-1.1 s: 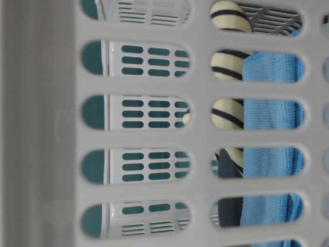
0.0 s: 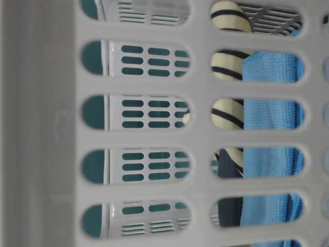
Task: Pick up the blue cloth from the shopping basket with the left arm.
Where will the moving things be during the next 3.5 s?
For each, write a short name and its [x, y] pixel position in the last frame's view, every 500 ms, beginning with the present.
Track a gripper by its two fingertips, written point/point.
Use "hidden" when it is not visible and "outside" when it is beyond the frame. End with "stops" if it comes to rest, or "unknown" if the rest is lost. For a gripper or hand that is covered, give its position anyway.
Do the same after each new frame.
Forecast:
gripper: outside [186, 123]/[198, 143] [294, 134]/[303, 145] [283, 138]/[287, 146] outside outside outside outside

